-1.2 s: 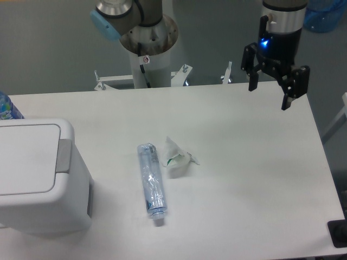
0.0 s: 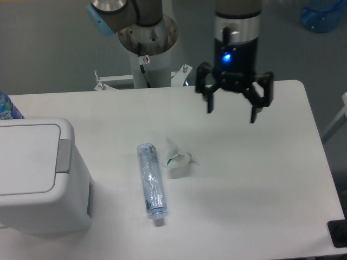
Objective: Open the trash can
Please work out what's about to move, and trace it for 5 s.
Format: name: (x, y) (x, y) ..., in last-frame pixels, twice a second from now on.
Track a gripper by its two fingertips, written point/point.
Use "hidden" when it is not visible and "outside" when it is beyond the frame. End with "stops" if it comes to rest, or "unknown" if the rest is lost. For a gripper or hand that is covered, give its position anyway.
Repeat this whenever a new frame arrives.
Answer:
gripper: (252, 120)/(212, 111) (189, 140)/(147, 135) (135, 159)/(94, 152) (117, 165)/(75, 159) (106, 169)/(65, 162) (106, 170)/(64, 162) (105, 170)/(63, 163) (107, 170)/(65, 162) (111, 170)/(69, 162) (113, 170)/(71, 163) (113, 171)/(72, 164)

